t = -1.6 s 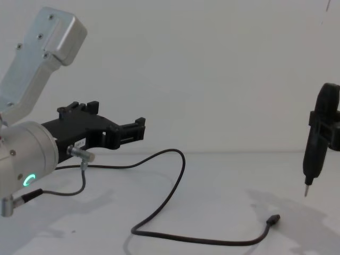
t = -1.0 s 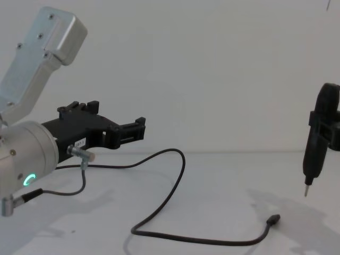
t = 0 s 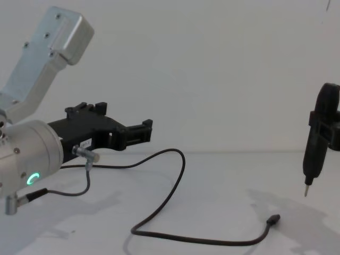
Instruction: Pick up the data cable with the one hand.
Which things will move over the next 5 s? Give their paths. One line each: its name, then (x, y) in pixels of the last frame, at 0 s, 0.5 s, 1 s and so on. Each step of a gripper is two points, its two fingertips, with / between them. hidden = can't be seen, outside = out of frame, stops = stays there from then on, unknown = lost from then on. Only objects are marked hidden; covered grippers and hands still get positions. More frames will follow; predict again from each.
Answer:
black data cable: (169, 197) (169, 197) (169, 197) (169, 197) (169, 197) (169, 198) (167, 198) (164, 197) (161, 193) (164, 189) (166, 185)
black voltage tester pen: (320, 134) (320, 134) (320, 134) (320, 134) (320, 134) (320, 134) (320, 134) (320, 134) (322, 126) (325, 105) (328, 83)
left gripper: (149, 131)/(102, 110) (176, 146)/(131, 121) (203, 162)/(161, 133) (230, 198)/(186, 165) (247, 228)/(199, 192) (253, 247)/(205, 211) (251, 254)/(212, 224) (242, 250)/(222, 232) (235, 240)/(227, 232) (236, 228)/(229, 221) (237, 216)/(231, 209)
right gripper: (312, 120)/(324, 117) (312, 120)/(324, 117) (312, 120)/(324, 117) (312, 120)/(324, 117) (312, 120)/(324, 117) (312, 120)/(324, 117) (312, 120)/(324, 117) (312, 120)/(324, 117) (314, 111)/(325, 108) (318, 88)/(329, 87) (323, 65)/(333, 65)

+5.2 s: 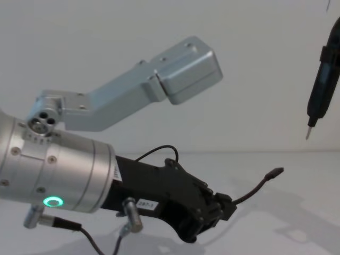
black voltage tester pen: (327, 73) (325, 65) (317, 70) (310, 78) (306, 78) (305, 77) (303, 81) (303, 84) stops
left gripper: (232, 210)/(226, 202) (224, 203)/(219, 195) (221, 202)/(217, 193) stops
right gripper: (322, 54)/(331, 55) (320, 46)/(329, 47) (312, 50)/(320, 53) (303, 57)/(312, 59) (299, 57)/(307, 59) (298, 56)/(306, 58) (296, 60)/(304, 62) (295, 64)/(303, 65) stops

